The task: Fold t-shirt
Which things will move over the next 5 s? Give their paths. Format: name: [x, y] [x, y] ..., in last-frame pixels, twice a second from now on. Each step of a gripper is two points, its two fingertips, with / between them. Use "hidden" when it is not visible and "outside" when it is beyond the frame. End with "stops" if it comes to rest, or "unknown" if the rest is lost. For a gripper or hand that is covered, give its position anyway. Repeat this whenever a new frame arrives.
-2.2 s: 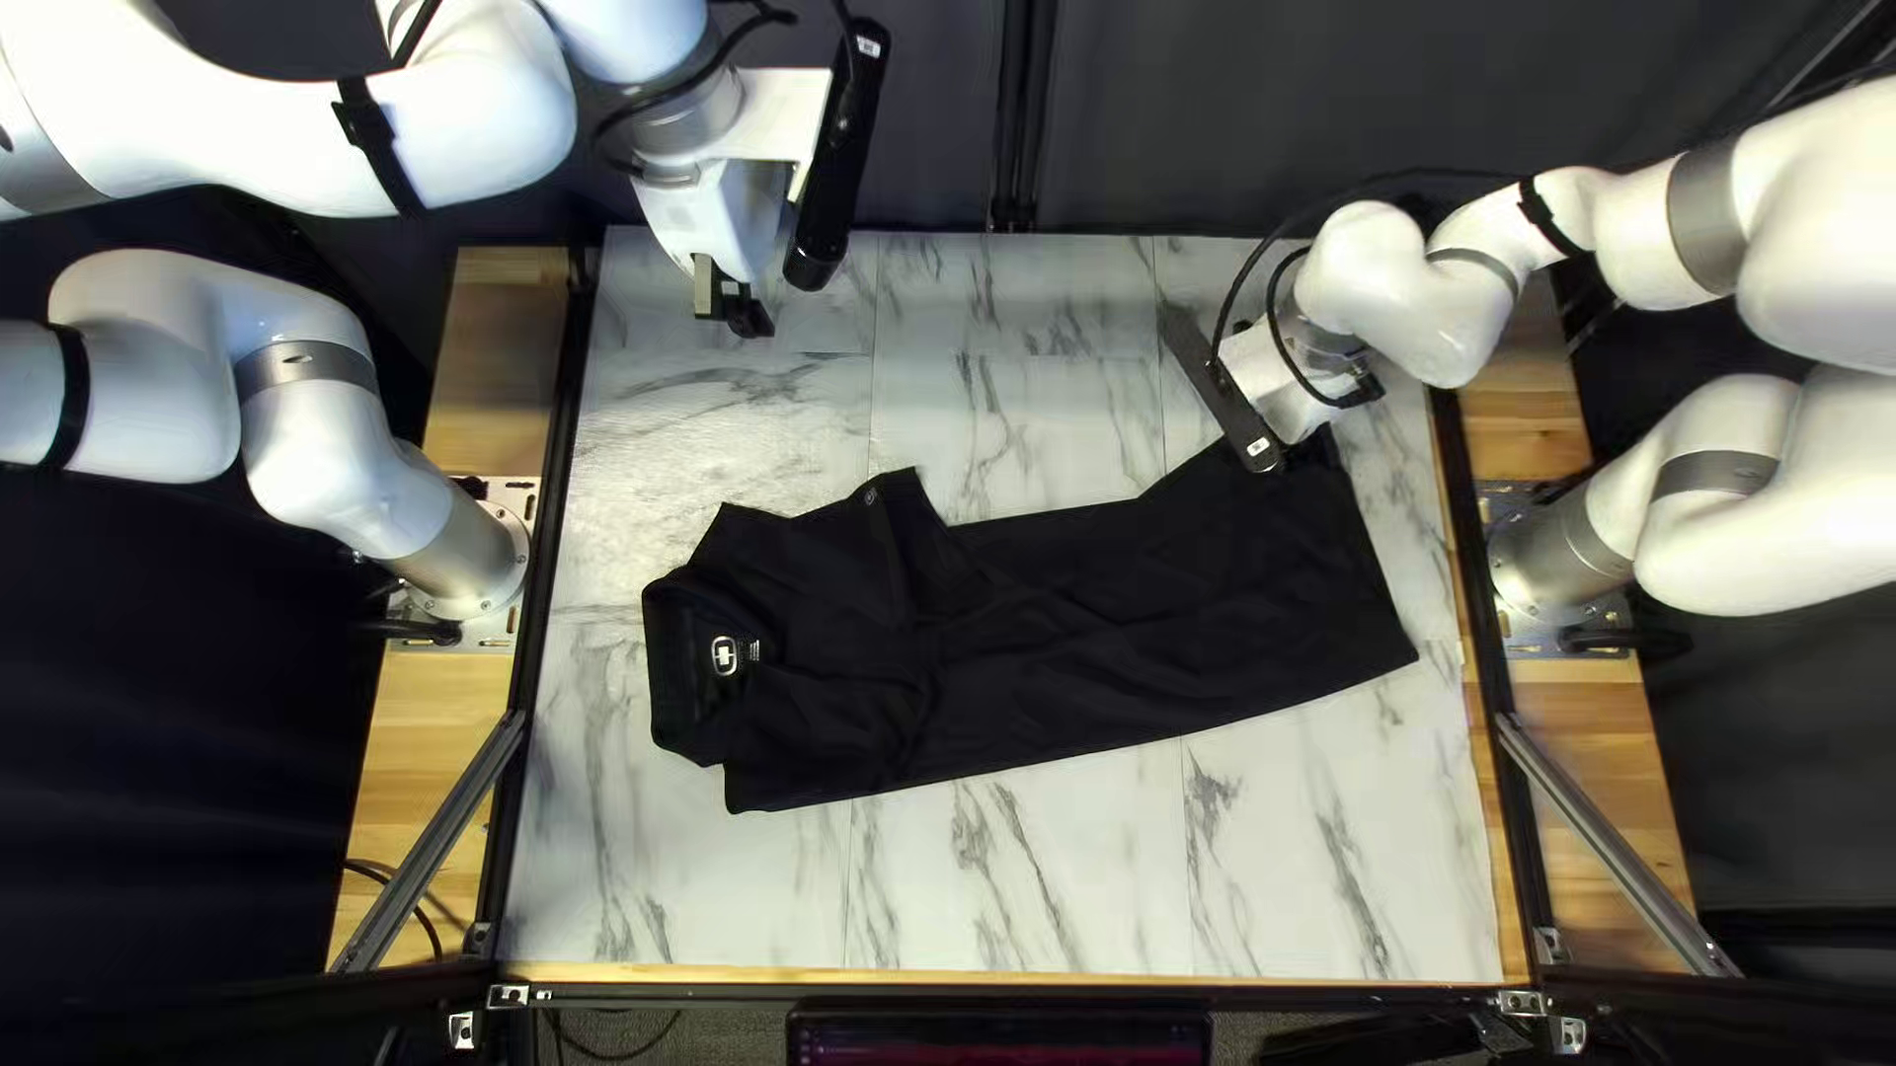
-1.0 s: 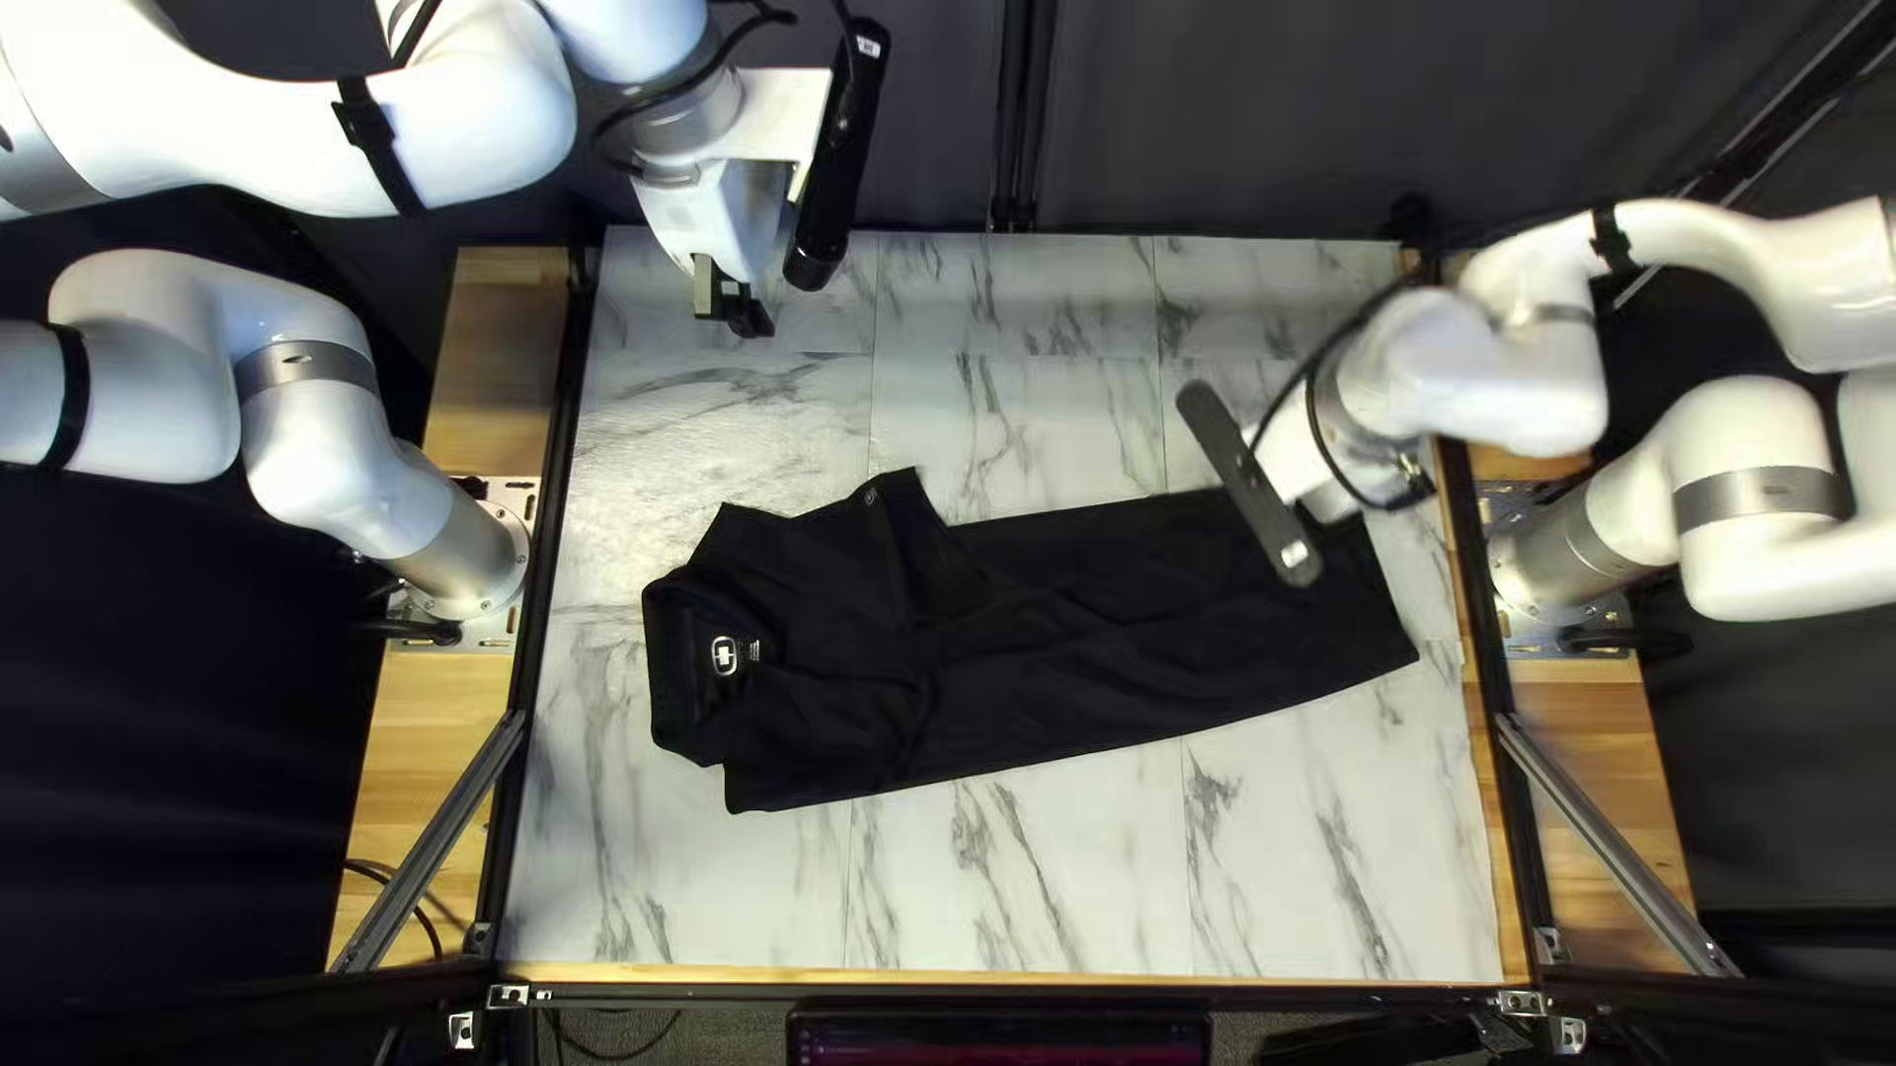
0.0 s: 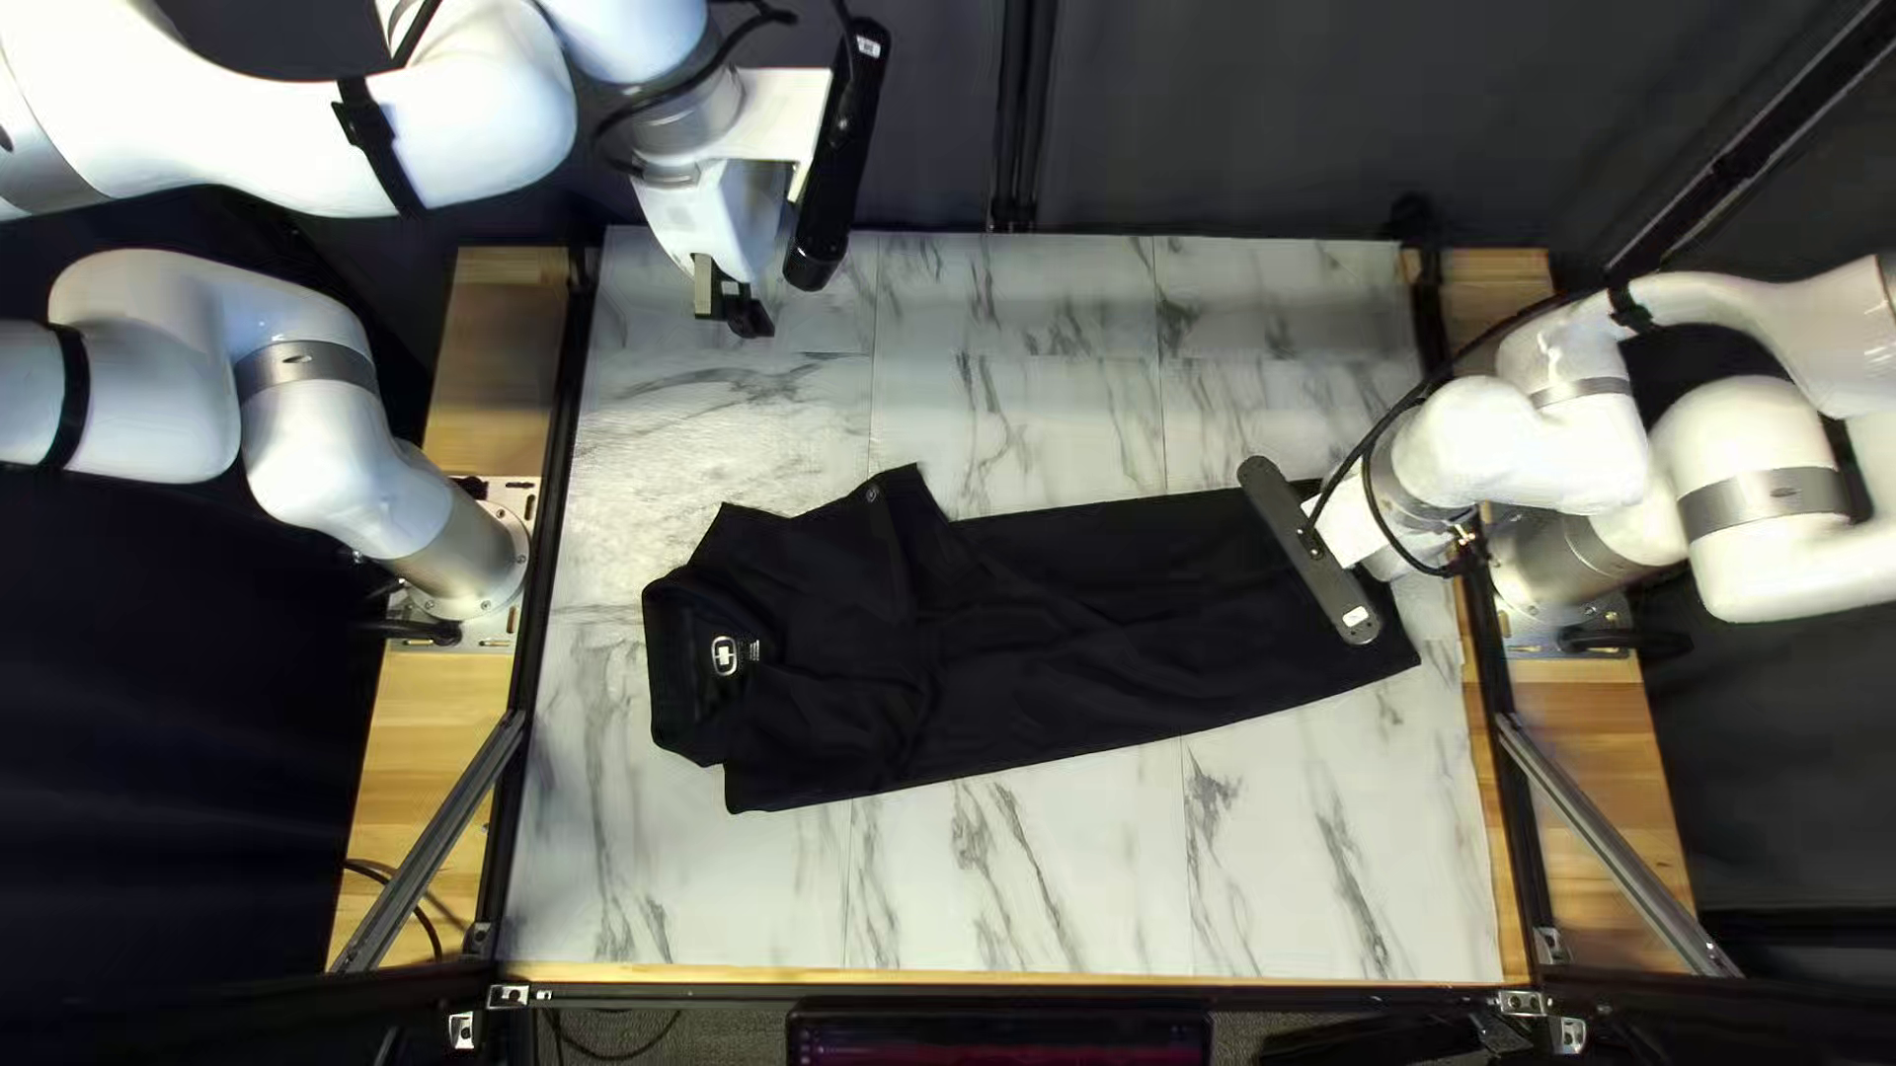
left gripper: [708, 320]/[753, 332] [708, 320]/[753, 332] [708, 320]/[753, 332] [708, 320]/[753, 332] [708, 320]/[753, 332] [708, 320]/[753, 332] [708, 320]/[753, 332] [708, 320]/[753, 332] [708, 320]/[753, 332] [717, 331]/[761, 343] [746, 583]/[782, 542]
right gripper: [1330, 554]/[1339, 566] [1328, 575]/[1337, 587] [1325, 572]/[1352, 611] [1311, 540]/[1353, 603] [1298, 515]/[1349, 589] [1294, 513]/[1345, 588] [1308, 478]/[1361, 560] [1349, 377]/[1400, 471] [1398, 361]/[1443, 465] stops

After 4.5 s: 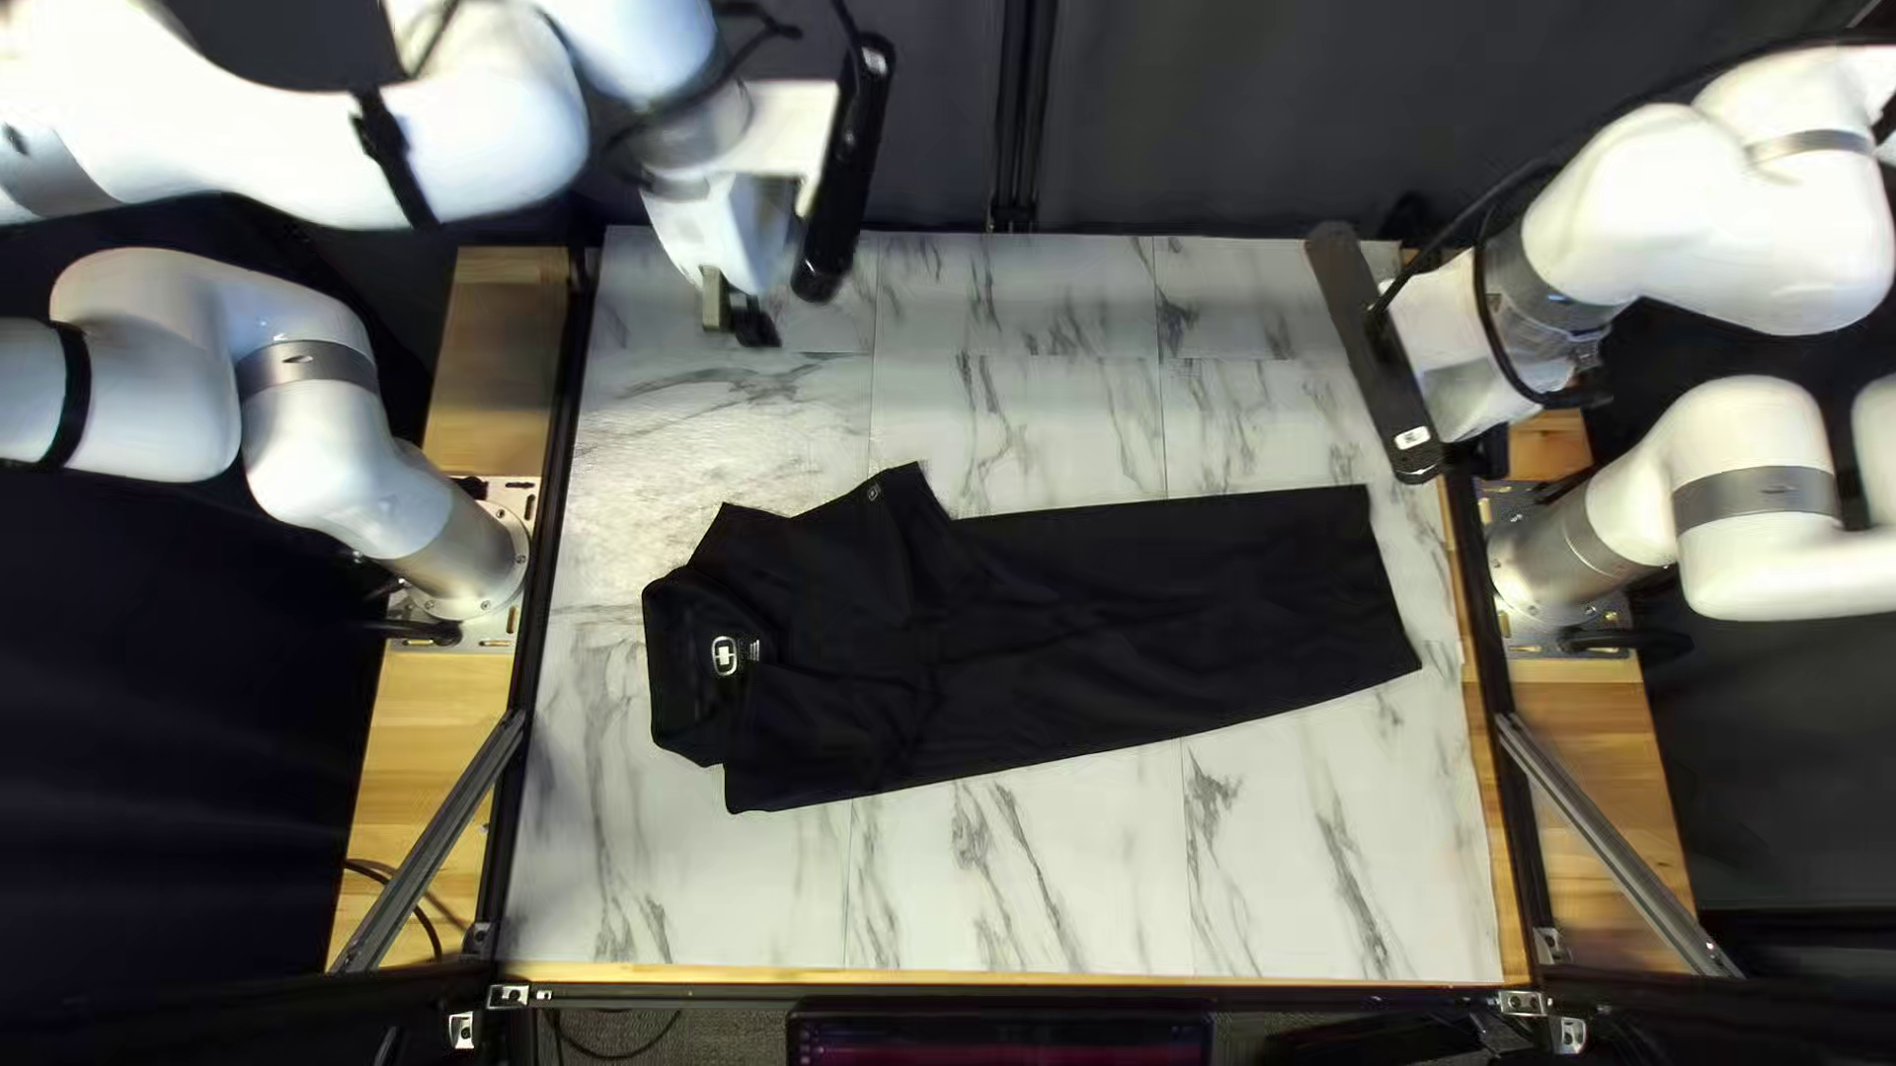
left gripper: [717, 332]/[761, 343] [747, 584]/[782, 543] [753, 612]/[780, 560] [755, 635]/[776, 576] [744, 637]/[764, 579] [735, 636]/[756, 580] [753, 624]/[770, 581] [755, 616]/[764, 596] [753, 627]/[759, 615] [749, 649]/[755, 635] [745, 665]/[754, 643]

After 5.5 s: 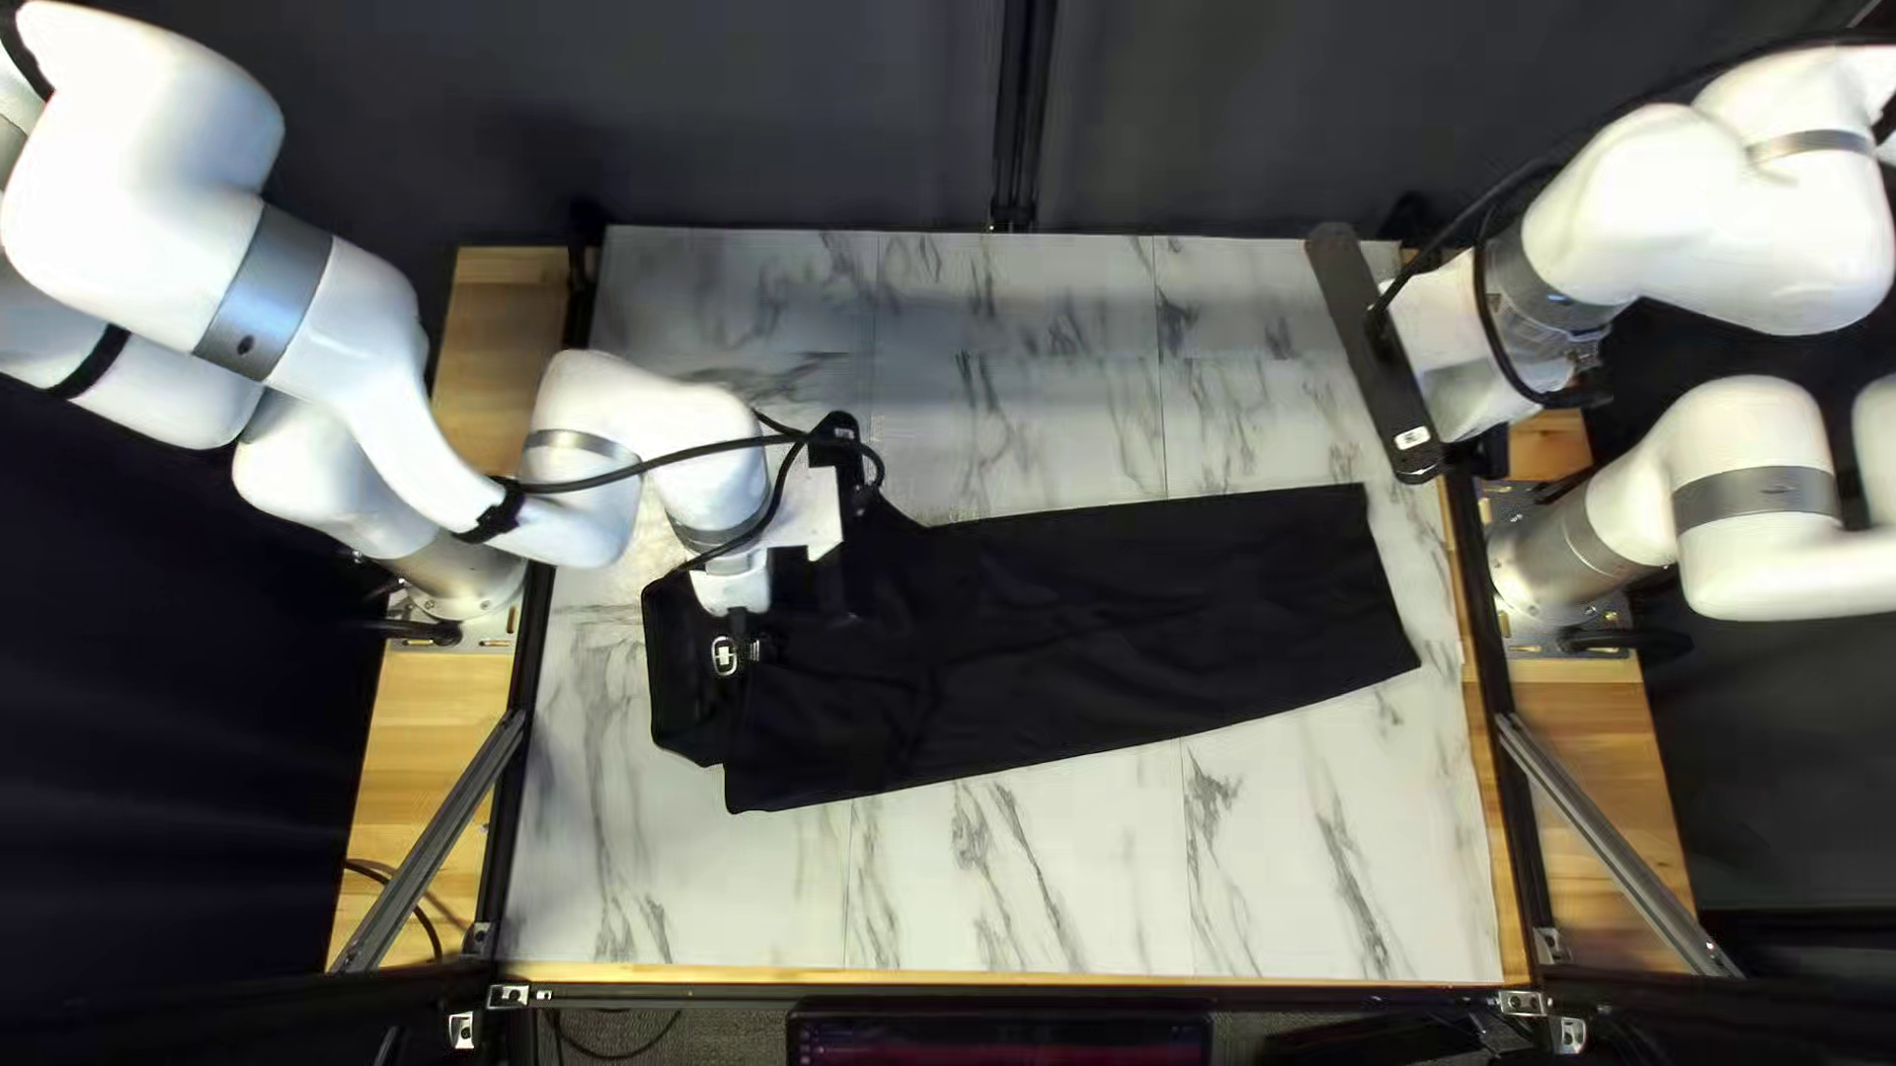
left gripper: [741, 660]/[758, 610] [831, 651]/[846, 596] [901, 669]/[910, 610] [912, 682]/[917, 630] [910, 690]/[913, 662] [900, 703]/[903, 682] [893, 718]/[898, 685] [855, 723]/[865, 669] [810, 713]/[824, 650] [748, 677]/[770, 619] [732, 669]/[756, 613]

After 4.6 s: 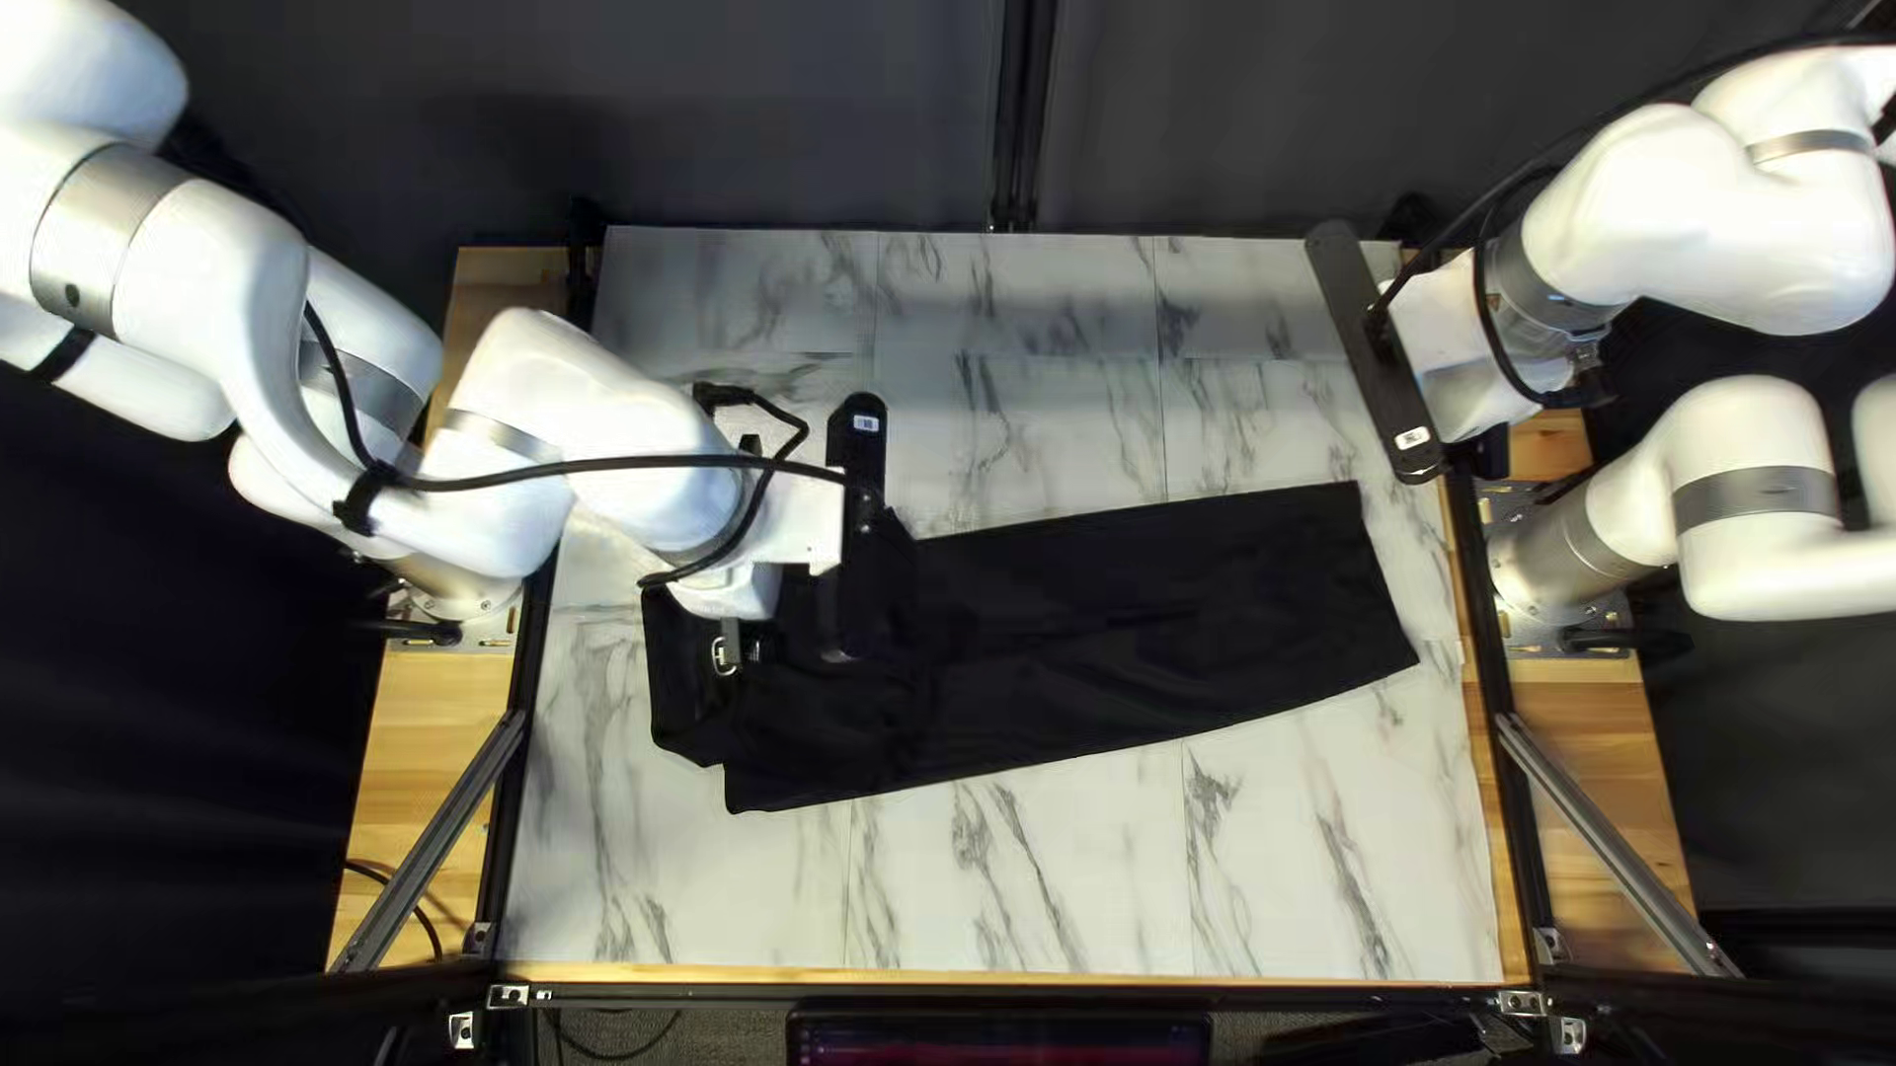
left gripper: [735, 669]/[758, 613] [731, 673]/[755, 616] [715, 770]/[743, 690] [712, 808]/[738, 722] [719, 807]/[739, 726] [726, 806]/[740, 730] [732, 790]/[739, 740] [730, 772]/[733, 751] [738, 761]/[742, 746] [809, 741]/[818, 718] [908, 733]/[926, 688]

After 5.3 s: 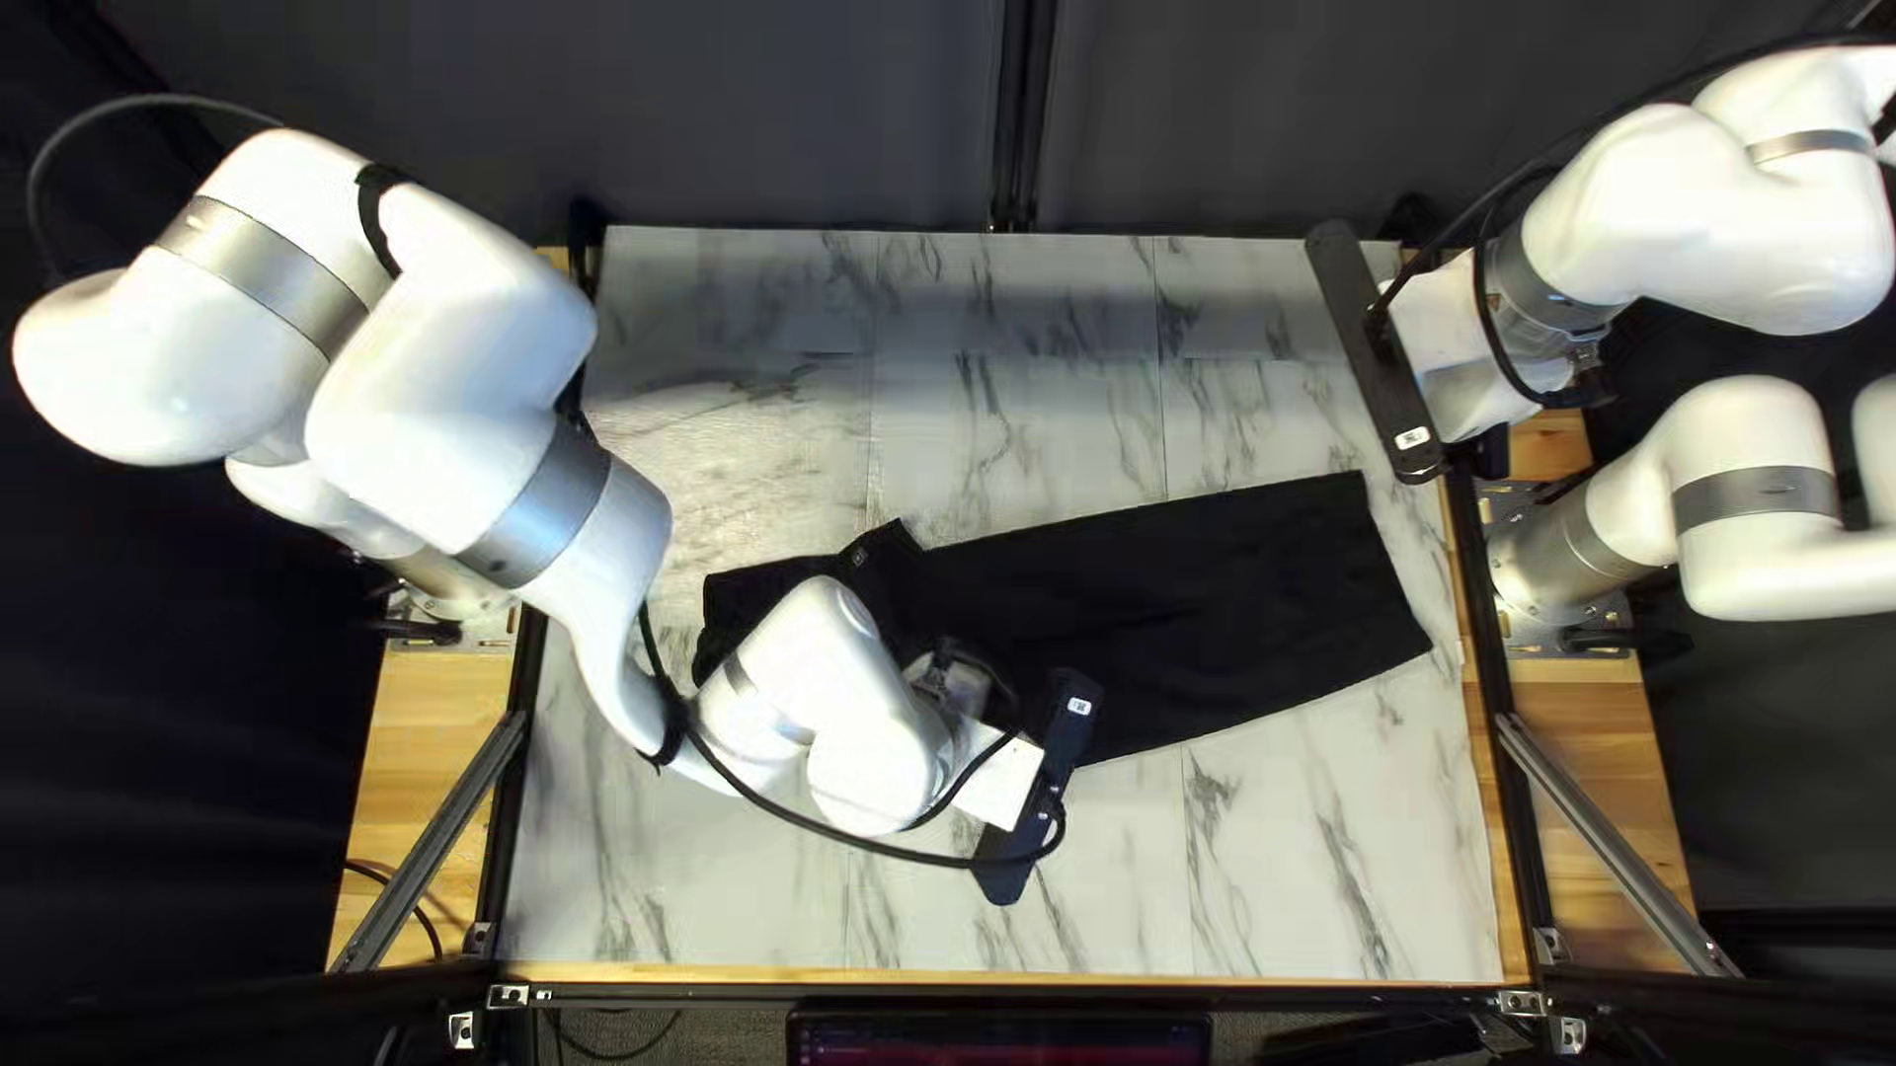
black polo t-shirt: [1063, 640] [1063, 640] [1063, 640] [1063, 640] [1063, 640] [1065, 640] [1069, 640] [1084, 638] [1098, 637] stops
left gripper: [972, 728]/[995, 669] [842, 673]/[874, 603] [712, 602]/[755, 530] [699, 558]/[749, 497] [713, 562]/[756, 511] [736, 560]/[761, 533] [770, 561]/[782, 549] [871, 541]/[885, 529] [945, 514]/[975, 491] [950, 513]/[1012, 465] [856, 637]/[905, 573]

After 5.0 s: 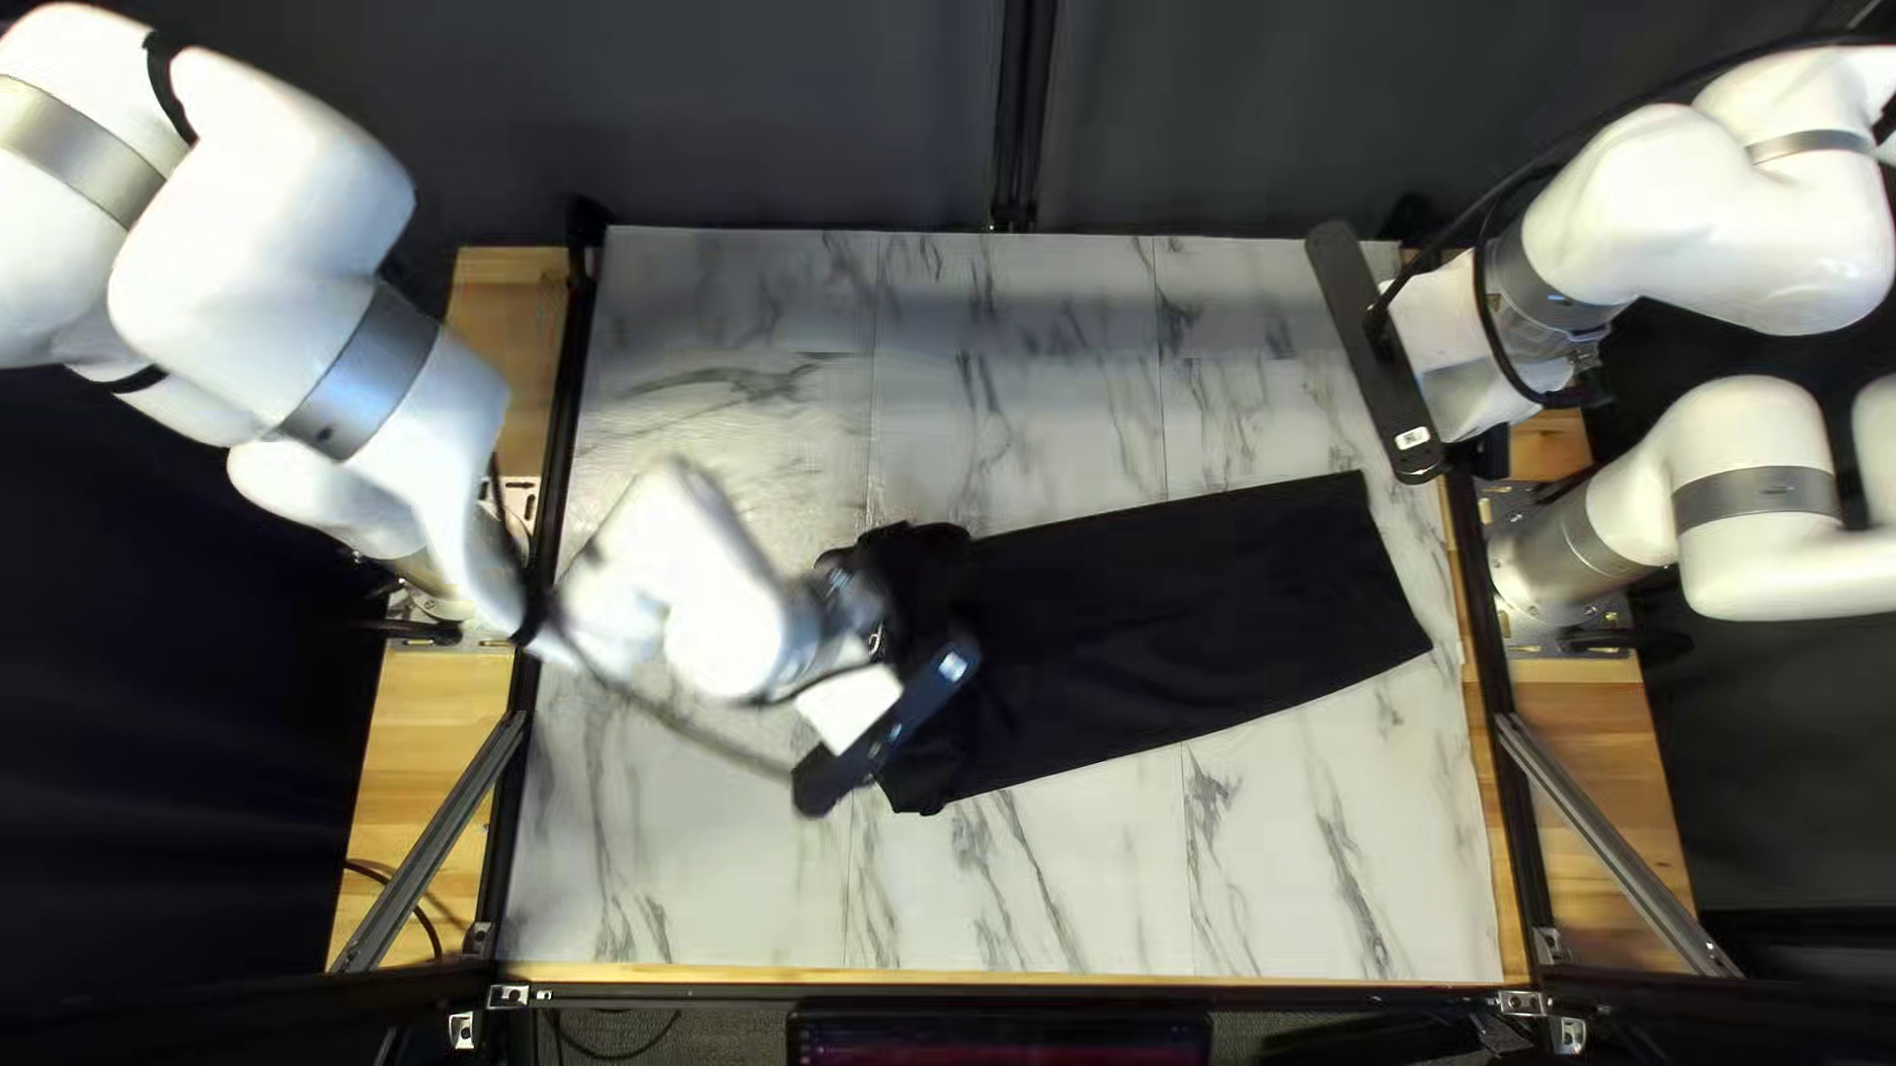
black polo t-shirt: [1108, 637] [1108, 637] [1108, 637] [1117, 635] [1130, 632] [1138, 631] stops
left gripper: [847, 648]/[895, 583] [842, 667]/[874, 623] [837, 685]/[852, 663] [888, 677]/[913, 650] [957, 660]/[999, 620] [961, 645]/[1015, 597] [876, 629]/[924, 584] [927, 589]/[948, 571] [980, 583]/[995, 571] [1037, 583]/[1057, 567] [1037, 598]/[1093, 560]

